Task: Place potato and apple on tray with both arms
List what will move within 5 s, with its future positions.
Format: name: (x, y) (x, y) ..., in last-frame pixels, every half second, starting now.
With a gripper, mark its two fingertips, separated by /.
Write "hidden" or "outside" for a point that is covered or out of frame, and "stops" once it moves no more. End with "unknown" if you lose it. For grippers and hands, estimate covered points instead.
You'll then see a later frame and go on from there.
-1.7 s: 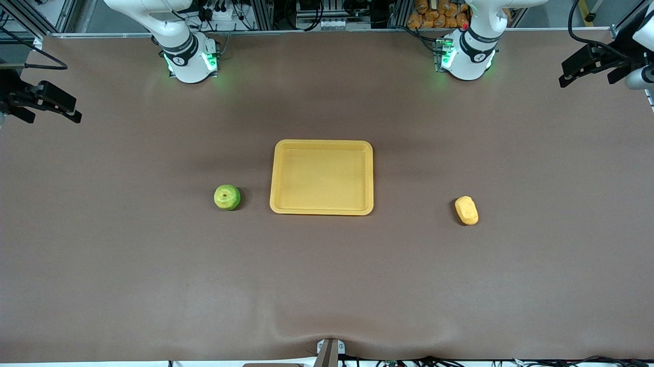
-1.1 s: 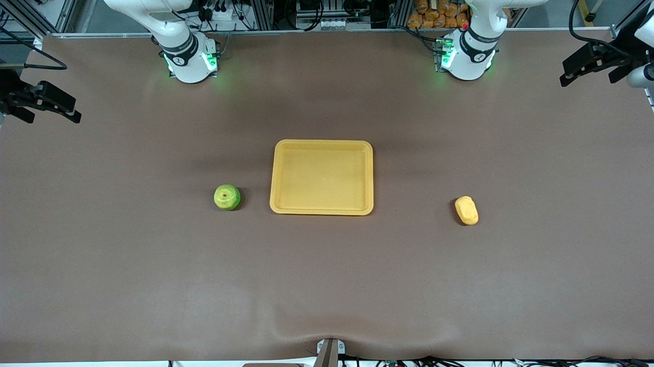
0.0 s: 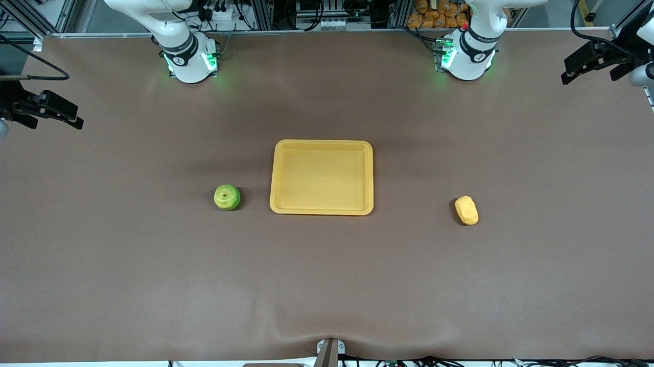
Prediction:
robot's left gripper: (568, 84)/(614, 80) (571, 85)/(617, 80) (565, 95)/(609, 90) (548, 123)/(589, 119) (530, 147)/(568, 144) (514, 162)/(550, 158) (504, 177)/(537, 173) (491, 189)/(522, 185) (478, 199)/(506, 193) (469, 208)/(495, 201) (463, 211)/(488, 203)
robot's right gripper: (39, 125)/(81, 125) (40, 128)/(82, 128) (44, 134)/(85, 134) (49, 139)/(89, 140) (59, 146)/(98, 147) (77, 156)/(113, 157) (94, 167)/(130, 166) (124, 172)/(155, 174) (144, 179)/(175, 180) (162, 183)/(193, 186) (171, 188)/(201, 191)

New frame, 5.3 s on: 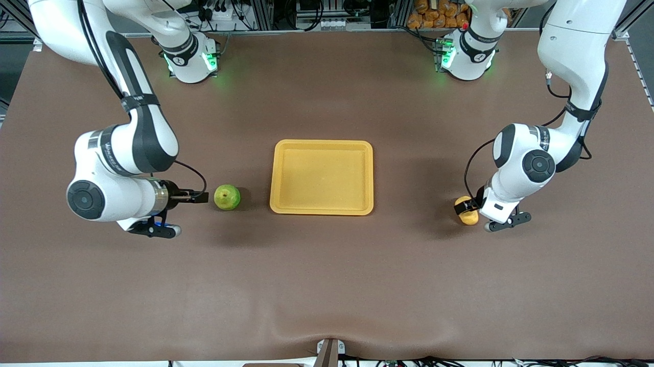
green apple: (227, 197) (227, 197) (227, 197) (227, 197) (227, 197) (227, 197) (226, 196) (225, 195) (234, 192) (251, 186) (268, 180)
yellow potato: (466, 210) (466, 210) (461, 211) (455, 213) (432, 211) (385, 202) (361, 194) (358, 186) stops
robot's left gripper: (461, 213)/(486, 206) (460, 216)/(484, 209) (460, 219)/(481, 213) (460, 221)/(474, 216) (429, 220)/(443, 216) (379, 208)/(394, 207) (343, 194)/(359, 195) (342, 184)/(357, 186) (348, 186)/(363, 188) (341, 188)/(368, 190) (359, 196)/(389, 195)
robot's right gripper: (177, 192)/(206, 195) (193, 195)/(220, 199) (202, 196)/(229, 200) (210, 196)/(237, 200) (213, 196)/(239, 200) (214, 196)/(240, 200) (216, 196)/(238, 200) (214, 194)/(237, 198) (215, 193)/(239, 196) (232, 187)/(257, 191) (252, 178)/(277, 182)

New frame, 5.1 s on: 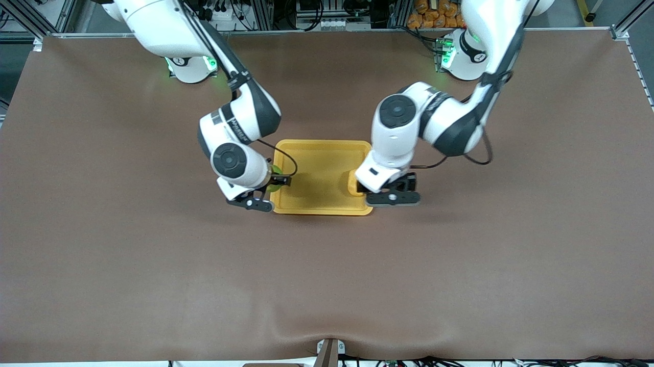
green apple: (272, 178) (280, 180) (288, 181) stops
robot's left gripper: (369, 197)/(400, 196) (430, 189)/(465, 183) (511, 169)/(551, 165) (535, 136)/(579, 133) (535, 118)/(580, 115) (535, 106)/(579, 103) (533, 107)/(577, 104) stops
robot's right gripper: (259, 177)/(283, 181) (276, 172)/(300, 177) (276, 176)/(299, 181) (276, 178)/(301, 185) (276, 175)/(302, 183) (265, 172)/(294, 180) (240, 182)/(270, 194) (188, 180)/(219, 194) (136, 174)/(169, 186) (85, 154)/(122, 162) (39, 132)/(78, 135)

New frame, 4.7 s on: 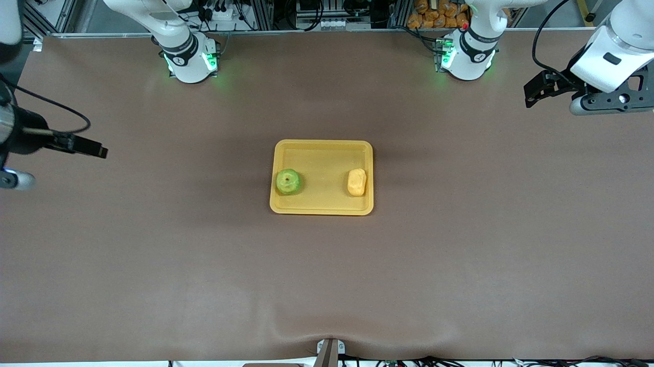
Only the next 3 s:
robot's left gripper: (531, 107)/(575, 104) (530, 108)/(573, 105) (531, 107)/(575, 104) (541, 103)/(586, 104) (549, 100)/(593, 101) (556, 97)/(600, 97) (558, 97)/(603, 97)
robot's right gripper: (68, 147)/(105, 153) (33, 126)/(72, 129) (34, 107)/(74, 109) (27, 112)/(71, 114) stops

